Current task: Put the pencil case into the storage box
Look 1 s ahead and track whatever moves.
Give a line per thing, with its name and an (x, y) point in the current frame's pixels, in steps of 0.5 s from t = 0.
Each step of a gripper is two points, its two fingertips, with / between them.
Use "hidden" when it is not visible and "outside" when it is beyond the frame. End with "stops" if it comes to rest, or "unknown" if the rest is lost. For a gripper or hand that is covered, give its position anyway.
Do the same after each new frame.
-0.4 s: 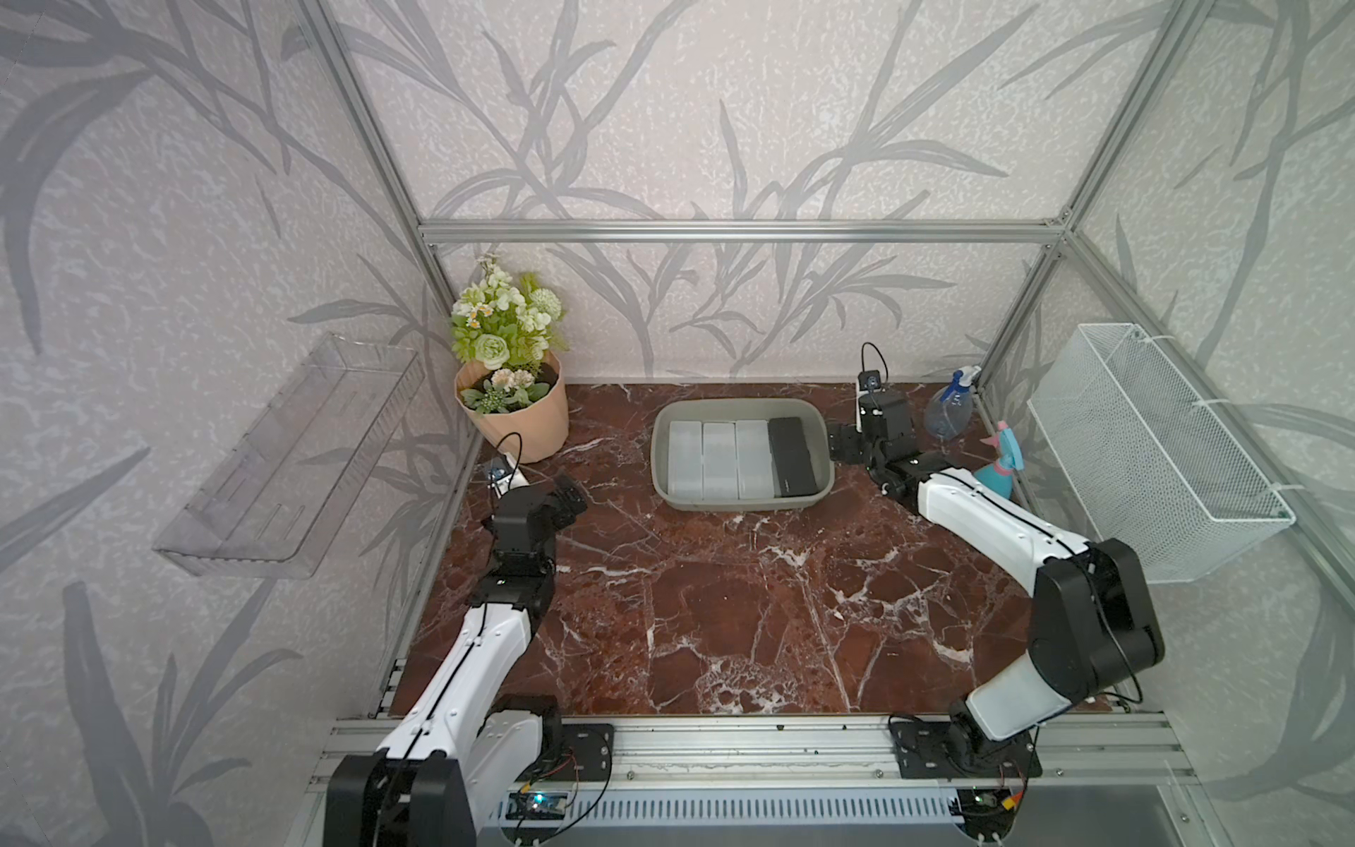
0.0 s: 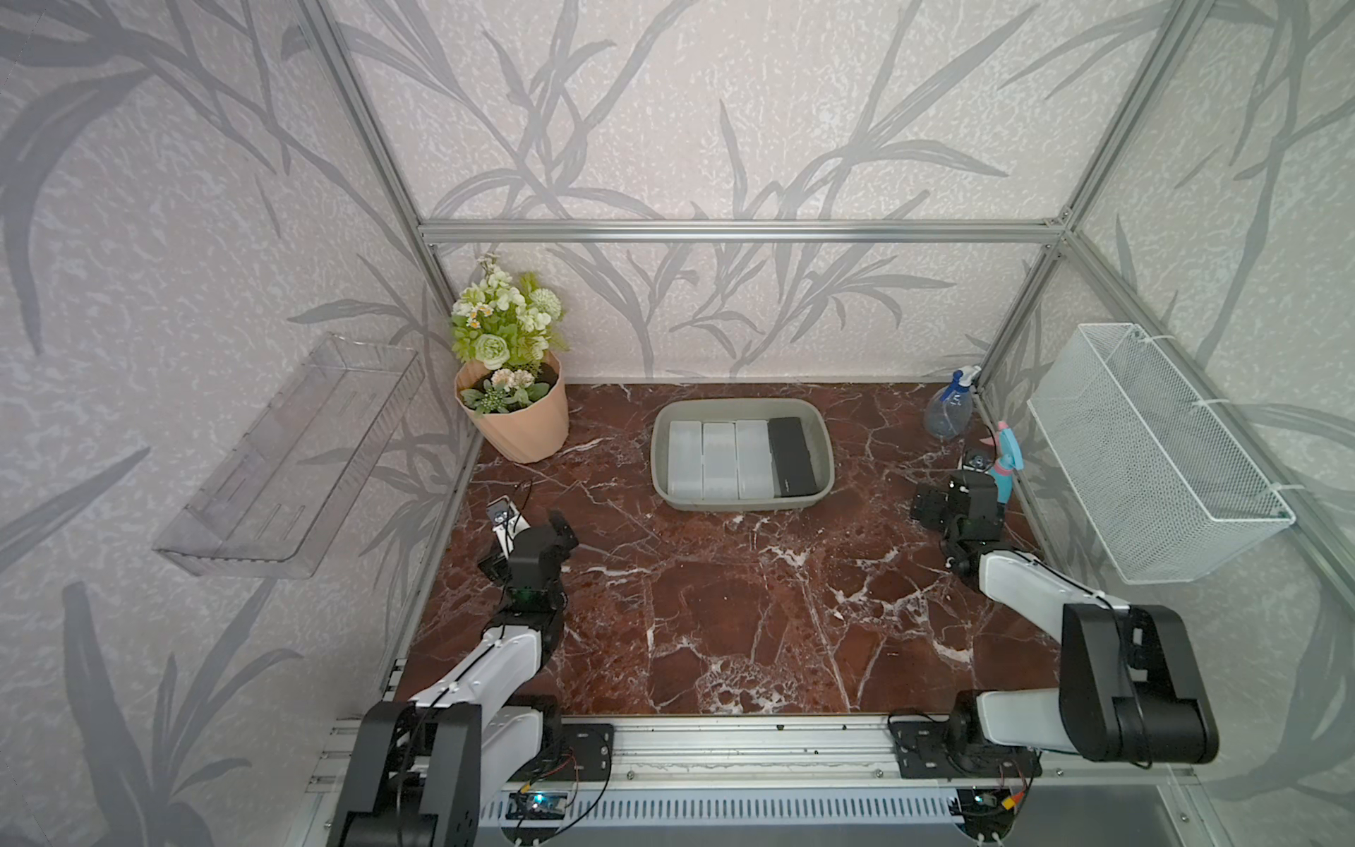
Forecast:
robot's left gripper: (496, 541)/(547, 513) (502, 512)/(553, 488) (522, 503)/(576, 490)
robot's right gripper: (924, 489)/(978, 503) (903, 492)/(954, 501) (895, 489)/(945, 495)

